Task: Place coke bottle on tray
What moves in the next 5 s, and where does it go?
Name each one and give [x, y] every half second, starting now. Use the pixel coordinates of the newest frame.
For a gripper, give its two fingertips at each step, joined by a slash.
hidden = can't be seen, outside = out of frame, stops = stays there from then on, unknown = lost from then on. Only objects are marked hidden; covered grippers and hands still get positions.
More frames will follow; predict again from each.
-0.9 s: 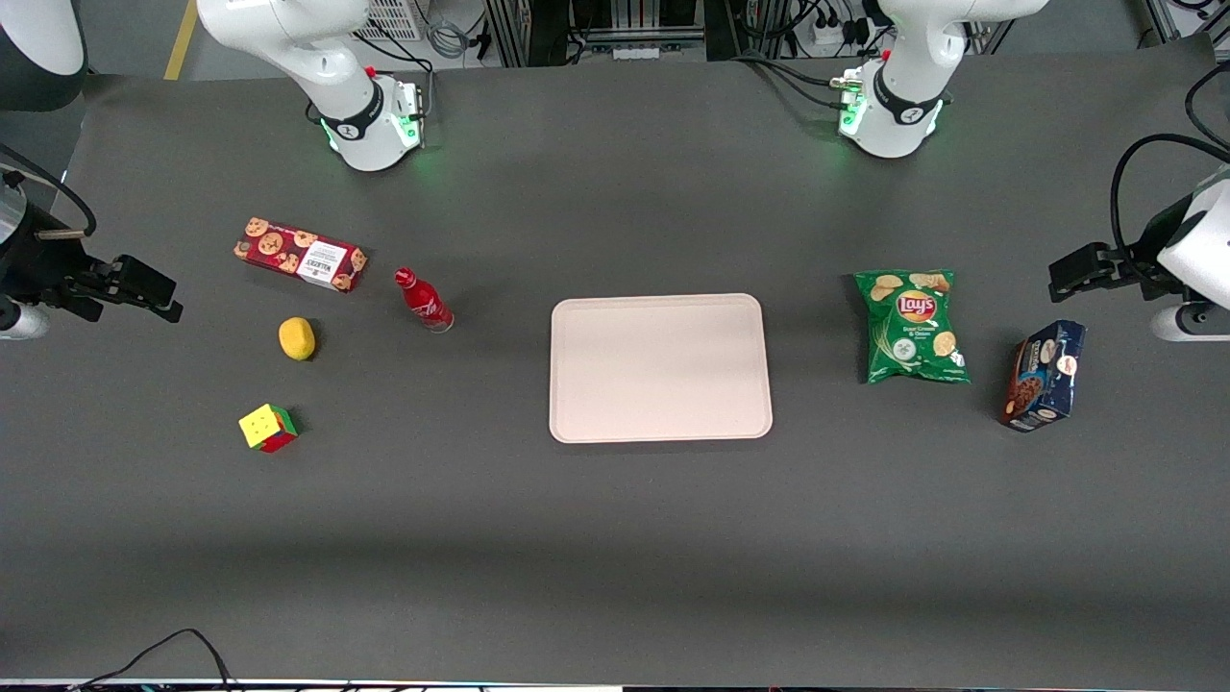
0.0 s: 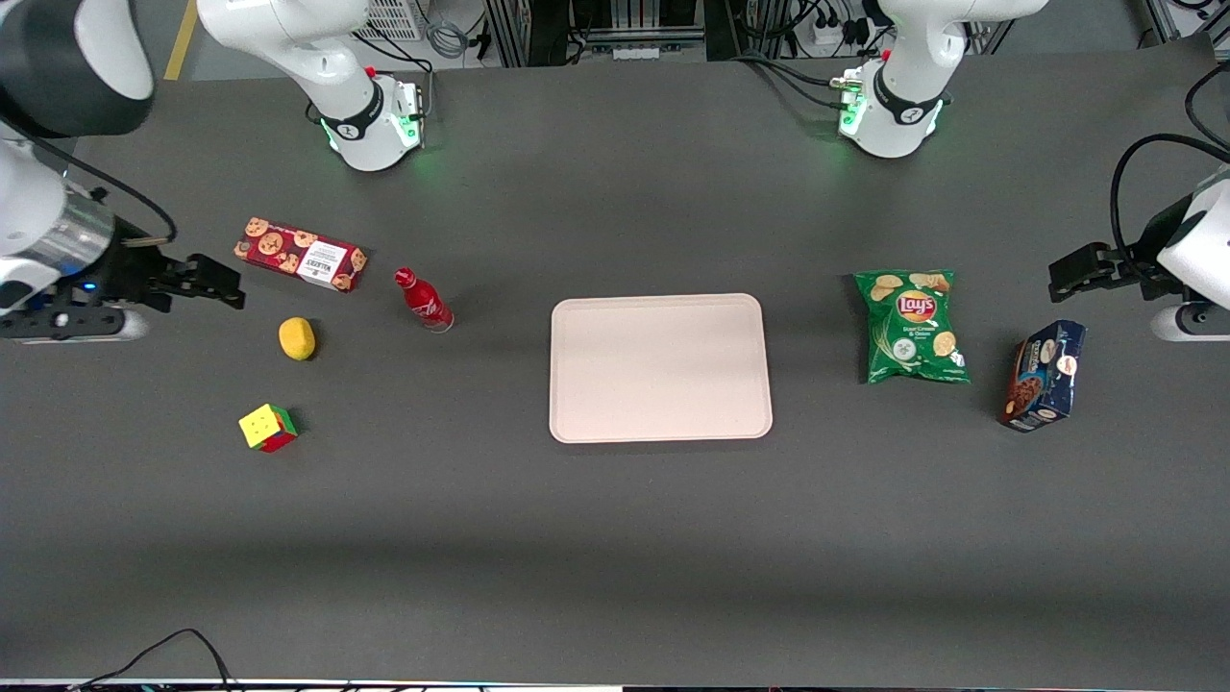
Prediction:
red coke bottle: [423, 300] [423, 300] [423, 300] [423, 300] [423, 300] [423, 300] [423, 299] [421, 291] [444, 284] [545, 308] [594, 359]
gripper: [175, 306]/[242, 303] [295, 282]/[354, 275] [357, 281]/[412, 273] [376, 290]/[428, 281] [387, 292]/[437, 283] [396, 289]/[430, 283] [402, 286]/[421, 283] [391, 274]/[411, 272] [410, 254]/[433, 251] [521, 282]/[545, 282] [580, 342]/[601, 343]

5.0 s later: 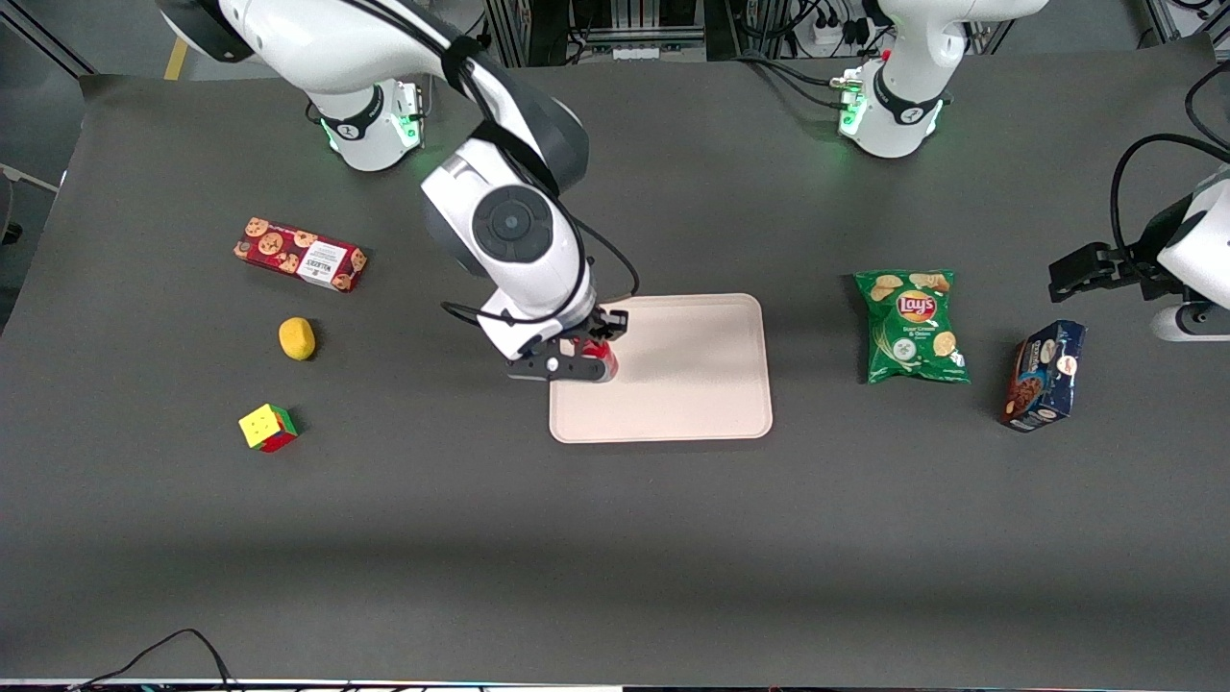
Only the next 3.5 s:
gripper: [578, 338]/[600, 340] [580, 356]/[600, 359] [584, 362]/[604, 364] [570, 360]/[622, 366] [519, 367]/[579, 372] [355, 344]/[420, 347] [188, 318]/[252, 317] [159, 308]/[225, 303]

